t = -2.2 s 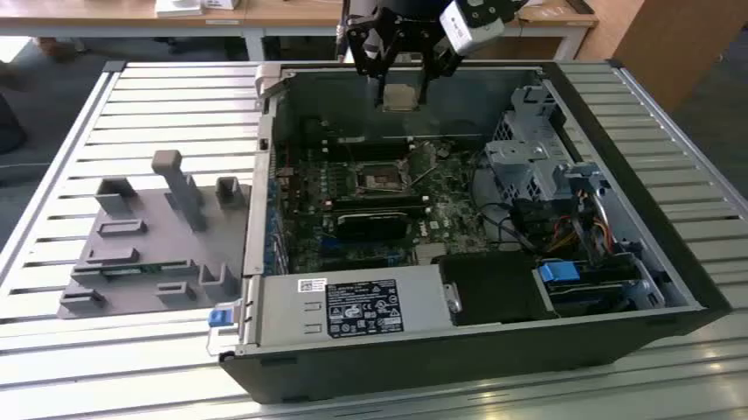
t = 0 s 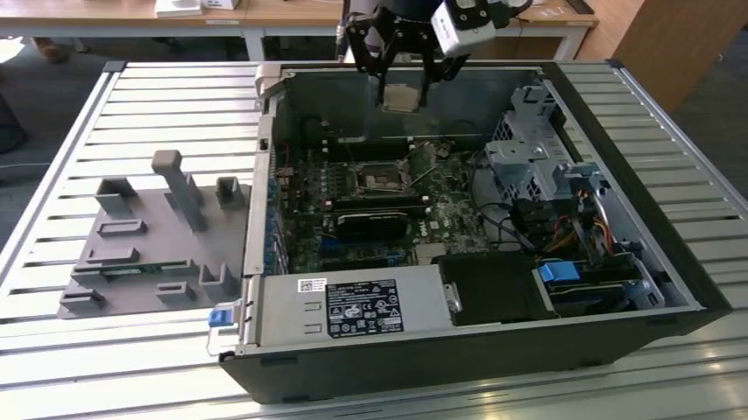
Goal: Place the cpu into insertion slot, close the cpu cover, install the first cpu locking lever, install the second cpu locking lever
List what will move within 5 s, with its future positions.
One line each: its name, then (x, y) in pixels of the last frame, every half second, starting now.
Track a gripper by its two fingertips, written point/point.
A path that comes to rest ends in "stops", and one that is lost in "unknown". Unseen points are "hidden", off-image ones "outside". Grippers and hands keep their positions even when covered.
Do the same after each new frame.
gripper: (417, 112)/(382, 109) (418, 113)/(383, 108) (418, 114)/(384, 108) (419, 116)/(385, 108) (419, 117)/(386, 108) (420, 119)/(387, 108) (420, 120)/(388, 109) (420, 121)/(389, 109) stops

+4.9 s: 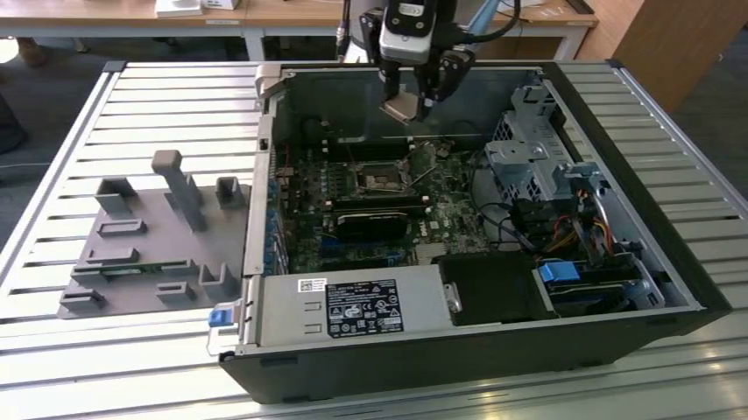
gripper: (419, 126)/(392, 110) (419, 128)/(394, 110) (418, 130)/(395, 111) (417, 132)/(397, 112) (417, 133)/(399, 113) (416, 135)/(400, 114) (415, 137)/(402, 115) (413, 138)/(402, 115) (410, 139)/(401, 116) stops

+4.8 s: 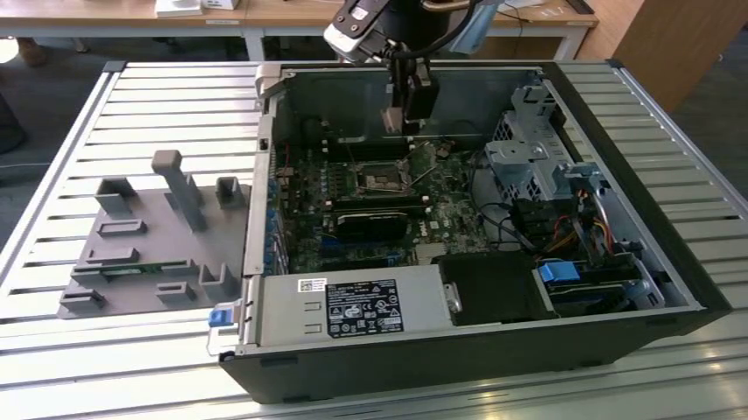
silver CPU chip: (401, 119) (400, 122) (399, 124) (397, 127) (396, 130) (395, 132) (394, 135) (393, 137) (393, 138) stops
gripper: (407, 142)/(400, 119) (406, 145)/(398, 123) (405, 148)/(397, 125) (404, 150)/(396, 127) (403, 153)/(395, 130) (401, 155)/(394, 132) (400, 157)/(393, 134) (400, 159)/(392, 136) (399, 161)/(392, 138) stops

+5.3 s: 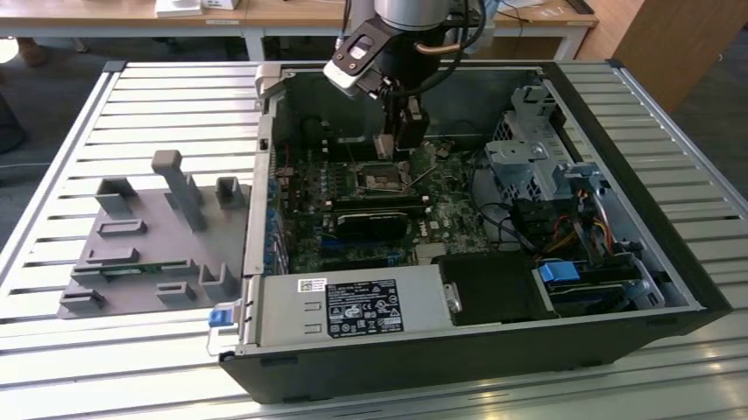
silver CPU chip: (392, 145) (392, 146) (392, 148) (391, 150) (390, 152) (390, 153) (390, 154) (390, 155) stops

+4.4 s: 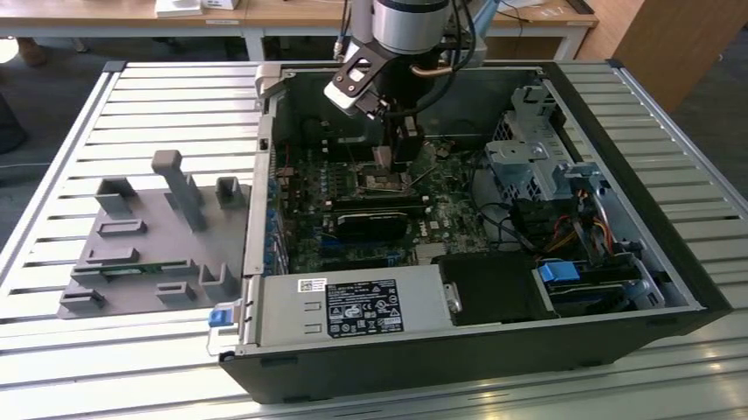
silver CPU chip: (390, 157) (390, 160) (389, 162) (388, 163) (388, 164) (387, 166) (385, 168) (384, 169) stops
gripper: (396, 179)/(390, 157) (396, 181)/(389, 159) (395, 182)/(388, 161) (394, 183)/(388, 162) (392, 184)/(387, 163) (390, 186)/(385, 164) (388, 188)/(383, 167) stops

